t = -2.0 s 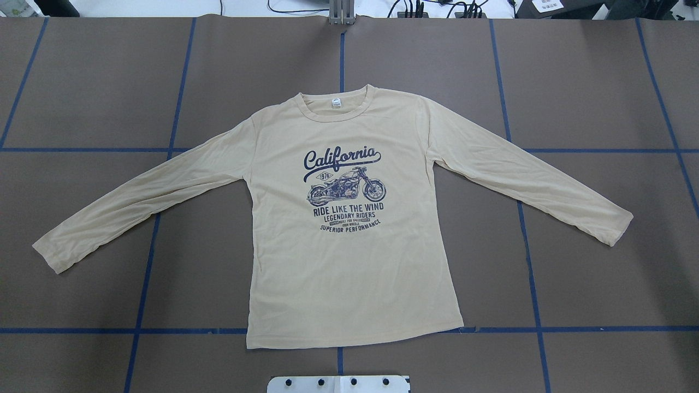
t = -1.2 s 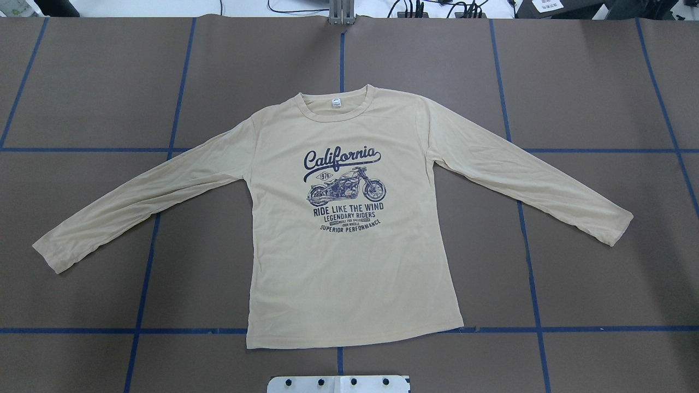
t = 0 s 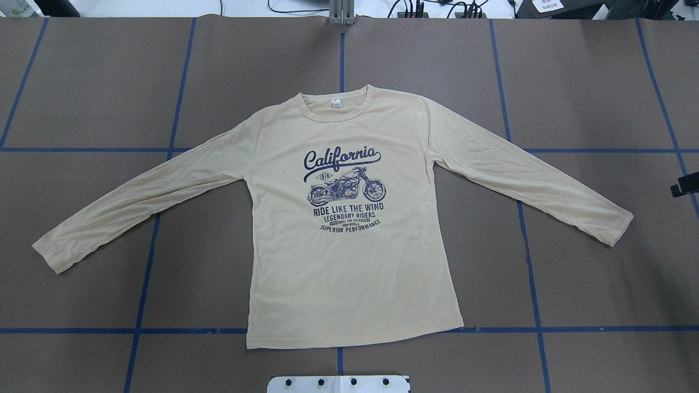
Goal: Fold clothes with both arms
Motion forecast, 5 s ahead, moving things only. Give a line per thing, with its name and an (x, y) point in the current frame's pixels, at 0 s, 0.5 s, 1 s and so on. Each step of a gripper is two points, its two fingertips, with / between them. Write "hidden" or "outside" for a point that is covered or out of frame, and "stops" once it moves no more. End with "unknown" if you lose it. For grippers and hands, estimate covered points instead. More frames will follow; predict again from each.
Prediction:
cream long-sleeve shirt: (342, 216) (342, 216) (342, 216) (342, 216) (342, 216) (342, 216) (341, 216) (339, 216) (337, 216) (333, 215) (326, 215)
robot's right gripper: (675, 192)/outside (642, 200)/(681, 201) (623, 210)/(656, 210) (619, 212)/(639, 211) (618, 211)/(635, 211) (618, 213)/(636, 213) (620, 215)/(631, 215) (619, 214)/(619, 214) (596, 193)/(596, 194) (520, 131)/(521, 131) (407, 76)/(408, 76)

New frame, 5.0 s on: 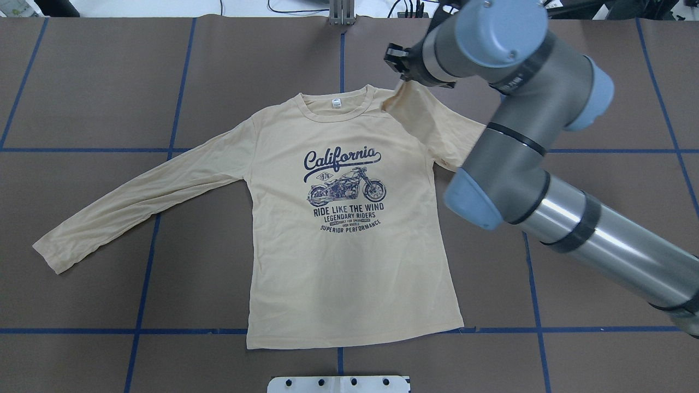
robot's left gripper: outside outside outside outside outside outside (3, 182)/(32, 206) (19, 216)/(47, 241) (28, 228)/(55, 254) (41, 243)/(65, 268) (51, 256)/(64, 272)
robot's right gripper: (401, 73)/(401, 73) (298, 56)/(299, 57) (242, 69)/(251, 73) (223, 60)/(265, 78) (297, 69)/(341, 85) (433, 100)/(480, 105) (548, 115)/(596, 112) (622, 144)/(667, 140) (628, 148)/(673, 145) stops

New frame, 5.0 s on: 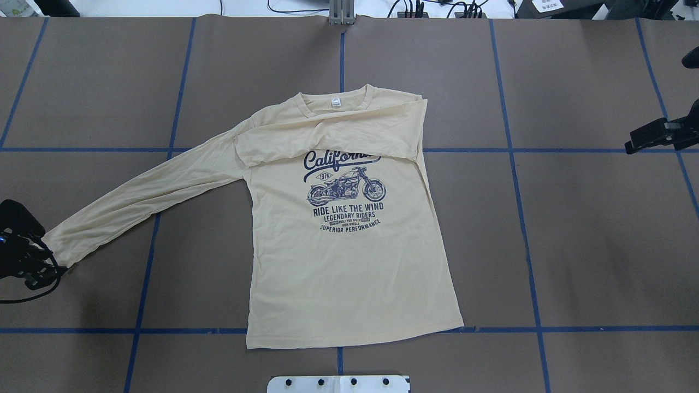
cream long-sleeve shirt: (315, 219) (315, 219) (316, 219) (322, 219) (334, 218) (341, 219) stops
robot's left gripper: (51, 256)/(64, 272) (52, 256)/(61, 265) (59, 253)/(60, 254) (91, 225)/(92, 226) (171, 174)/(172, 175) (271, 134)/(272, 135) (370, 110)/(371, 110) (405, 135)/(420, 136) (389, 134)/(435, 138) (306, 174)/(350, 183) (229, 228)/(272, 241)
robot's right gripper: (628, 149)/(673, 146) (628, 149)/(673, 145) (628, 149)/(673, 145) (627, 148)/(672, 144) (627, 147)/(672, 143) (627, 146)/(671, 143) (626, 146)/(671, 142) (625, 145)/(670, 142) (619, 141)/(664, 139) (564, 155)/(609, 162) (501, 218)/(546, 226)

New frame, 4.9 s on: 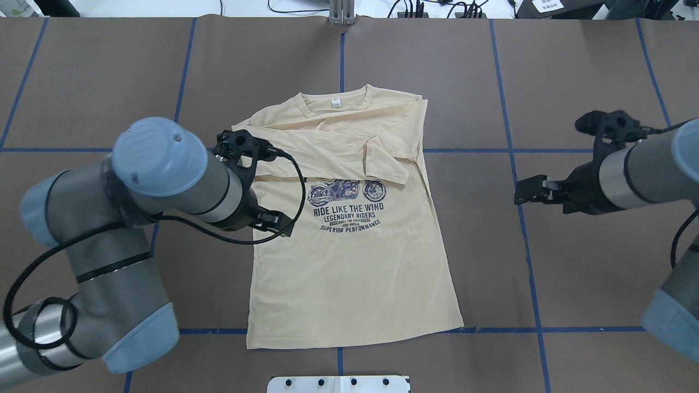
robot's left gripper: (240, 218)/(283, 231) (216, 270)/(260, 278) (224, 313)/(265, 313) (248, 335)/(262, 335) (248, 340)/(262, 341) (245, 341)/(259, 341) (246, 342)/(260, 342) (251, 342)/(254, 342) (254, 342)/(255, 342) (262, 342)/(262, 342) (264, 342)/(265, 342)
robot's right gripper: (514, 202)/(559, 210) (470, 261)/(515, 269) (464, 271)/(508, 279) (463, 271)/(507, 278) (463, 271)/(507, 279) (462, 272)/(507, 279) (462, 272)/(507, 279) (462, 273)/(507, 280) (456, 284)/(500, 291) (448, 294)/(480, 299) (449, 302)/(471, 305)

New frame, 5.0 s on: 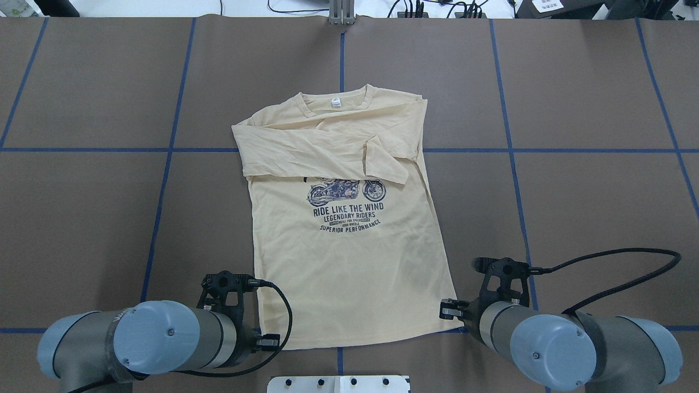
cream long-sleeve shirt: (345, 221) (345, 221) (345, 221) (345, 221) (345, 221) (345, 221) (347, 240) (351, 275) (350, 260) (348, 236) (347, 226)
robot's left gripper: (264, 342)/(265, 342) (265, 343)/(266, 343) (265, 342)/(266, 342) (265, 346)/(266, 346) (265, 347)/(266, 347) (267, 347)/(267, 347) (267, 356)/(268, 356) outside (253, 318)/(254, 318) (233, 206)/(234, 206) (229, 177)/(230, 176)
robot's right gripper: (449, 303)/(471, 305) (450, 307)/(469, 309) (450, 310)/(468, 312) (447, 315)/(465, 317) (448, 317)/(465, 318) (455, 317)/(456, 317) (452, 322)/(452, 322) (484, 375)/(486, 375) (451, 297)/(452, 297) (466, 198)/(467, 198) (445, 160)/(446, 161)

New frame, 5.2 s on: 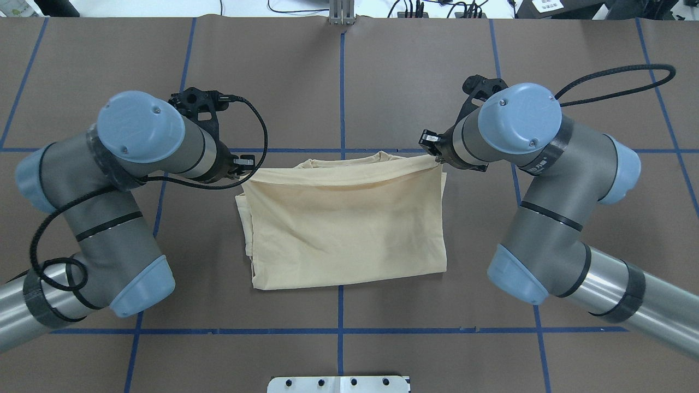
cream long-sleeve shirt: (346, 223) (346, 222) (346, 222) (346, 222) (346, 222) (346, 222) (346, 222) (340, 219) (320, 207) (279, 181) (274, 171)
robot's left gripper: (235, 174)/(236, 174) (242, 172)/(243, 172) (241, 180)/(268, 179) (246, 248)/(285, 251) (248, 266)/(280, 270) (254, 269)/(273, 271) (256, 270)/(267, 271) (251, 270)/(251, 270) (216, 201)/(217, 201) (214, 107)/(215, 107) (214, 83)/(227, 89)
robot's right gripper: (440, 158)/(440, 158) (441, 156)/(442, 157) (427, 143)/(451, 153) (422, 139)/(460, 154) (422, 140)/(460, 155) (422, 140)/(460, 155) (422, 141)/(460, 156) (422, 142)/(460, 157) (421, 143)/(459, 158) (419, 144)/(456, 158) (407, 139)/(445, 155)

